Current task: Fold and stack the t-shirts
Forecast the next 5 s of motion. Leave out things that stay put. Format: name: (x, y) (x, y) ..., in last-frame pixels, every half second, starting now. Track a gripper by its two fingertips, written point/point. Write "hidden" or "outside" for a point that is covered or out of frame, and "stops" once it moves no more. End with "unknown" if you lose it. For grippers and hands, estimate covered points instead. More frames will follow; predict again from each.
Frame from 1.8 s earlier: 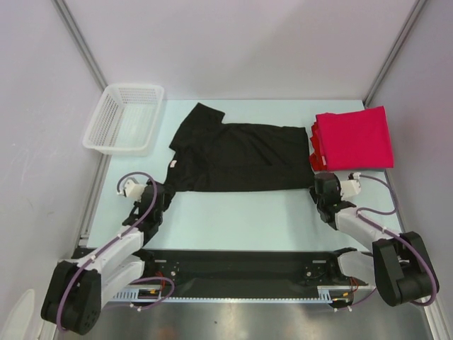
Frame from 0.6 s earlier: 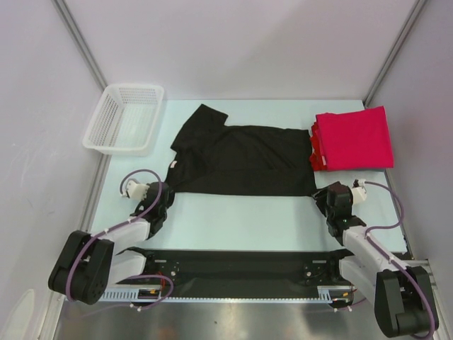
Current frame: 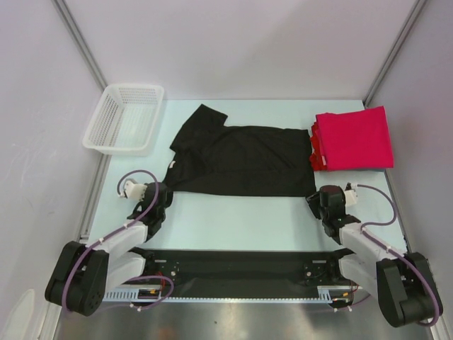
black t-shirt: (237, 157) (235, 157) (234, 158) (234, 164) (232, 163) (231, 162) (234, 183) stops
robot's left gripper: (166, 188)/(166, 188) (164, 188)/(164, 188) (161, 187)/(161, 187) (160, 204)/(160, 204) (159, 197)/(159, 197) (154, 195)/(154, 195) (156, 211)/(156, 211) (153, 214)/(153, 214) stops
robot's right gripper: (308, 195)/(312, 201) (310, 189)/(313, 194) (313, 194)/(313, 194) (316, 210)/(316, 210) (318, 202)/(318, 202) (322, 197)/(322, 197) (319, 216)/(322, 223) (309, 205)/(313, 212) (303, 218)/(310, 229) (303, 213)/(308, 224) (306, 213)/(308, 217)

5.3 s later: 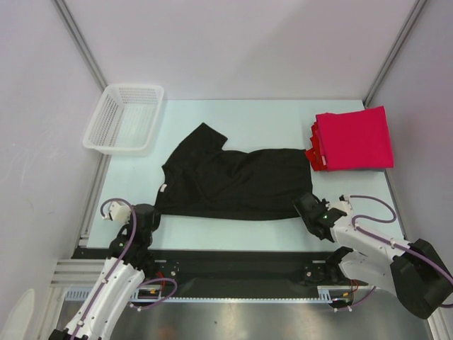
black t-shirt: (231, 180) (227, 168) (226, 159) (232, 147) (230, 81) (231, 142) (231, 161) (231, 169) stops
robot's left gripper: (153, 211)/(153, 211) (144, 168)/(144, 168) (110, 124)/(110, 124) (142, 87)/(142, 87) (142, 62)/(142, 62) (159, 151)/(159, 151) (155, 188)/(155, 188) (149, 214)/(157, 200) (154, 180)/(167, 169) (163, 135)/(177, 124) (182, 115)/(196, 108)
robot's right gripper: (308, 213)/(308, 213) (315, 164)/(315, 164) (340, 135)/(340, 135) (328, 106)/(328, 106) (327, 77)/(327, 77) (305, 161)/(305, 161) (306, 194)/(306, 194) (305, 200)/(313, 212) (298, 165)/(309, 171) (296, 128)/(307, 132) (294, 131)/(304, 134)

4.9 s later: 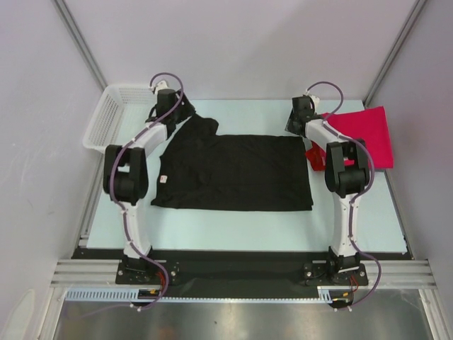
black t-shirt: (231, 169) (231, 169) (231, 169) (231, 169) (231, 169) (231, 169) (231, 169) (231, 170) (231, 173) (231, 177) (233, 181)
robot's left gripper: (180, 116)/(193, 107) (186, 117)/(199, 110) (184, 121)/(195, 114) (185, 119)/(195, 112) (187, 120)/(194, 116) (193, 119)/(193, 119) (190, 115)/(190, 115) (185, 115)/(185, 115) (180, 125)/(180, 125) (174, 132)/(174, 132) (174, 151)/(174, 151)
robot's right gripper: (293, 129)/(302, 132) (297, 135)/(306, 137) (299, 137)/(299, 137) (298, 137)/(298, 137) (297, 137)/(297, 137) (297, 137)/(297, 137) (298, 133)/(298, 133) (300, 136)/(300, 136) (303, 143)/(303, 143) (306, 148)/(306, 148) (307, 158)/(307, 158)

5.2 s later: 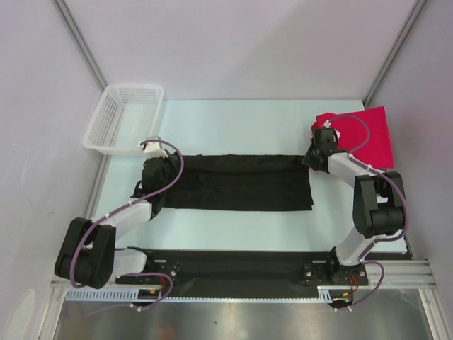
robot's left gripper: (175, 157)/(175, 157) (163, 182)/(174, 176) (165, 165)/(177, 157) (175, 167)/(183, 161) (172, 168)/(180, 162) (171, 168)/(180, 162) (170, 170)/(179, 163) stops
robot's right gripper: (307, 162)/(307, 162) (295, 158)/(305, 162) (232, 158)/(240, 160) (201, 161)/(206, 163) (199, 172)/(201, 173) (208, 186)/(211, 187) (197, 171)/(204, 172) (186, 176)/(192, 177) (186, 176)/(193, 178) (190, 194)/(195, 196) (192, 198)/(198, 197)

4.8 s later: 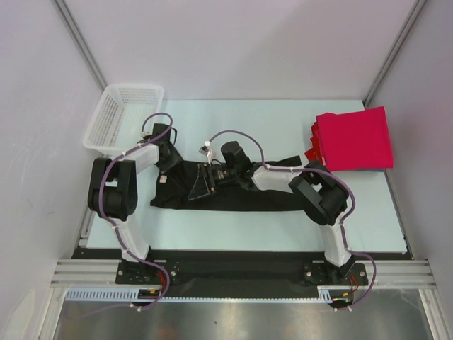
robot's left gripper: (170, 170)/(178, 163) (167, 175)/(176, 168) (163, 171)/(174, 163) (171, 175)/(180, 167) (173, 170)/(182, 162) (173, 168)/(182, 161) (171, 165)/(181, 157) (162, 158)/(172, 149) (175, 161)/(182, 150) stops
robot's right gripper: (189, 198)/(193, 198) (194, 198)/(204, 196) (226, 176)/(233, 176) (282, 163)/(291, 165) (295, 169)/(299, 170) (307, 173)/(309, 173) (302, 168)/(314, 172) (285, 160)/(296, 163) (283, 158)/(294, 160) (283, 166)/(295, 169) (286, 179)/(298, 181)

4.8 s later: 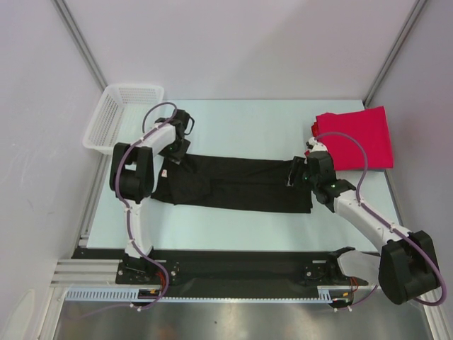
black t-shirt: (232, 183) (232, 183) (232, 183) (232, 183) (235, 182) (238, 180) (240, 178) (240, 176) (239, 174) (235, 178) (234, 177)
robot's left gripper: (178, 163)/(184, 153) (175, 159)/(182, 149) (163, 201)/(171, 189) (166, 208)/(174, 194) (171, 190)/(175, 181) (177, 178)/(180, 171) (182, 170)/(185, 163) (188, 159)/(192, 153) (208, 136)/(212, 131) (228, 126)/(232, 121) (226, 119)/(235, 110)
robot's right gripper: (285, 177)/(297, 179) (286, 181)/(298, 183) (282, 181)/(295, 183) (283, 181)/(297, 184) (289, 194)/(303, 198) (301, 208)/(313, 215) (303, 203)/(313, 209) (299, 206)/(299, 206) (247, 231)/(247, 231) (214, 215)/(231, 215) (263, 156)/(276, 162)

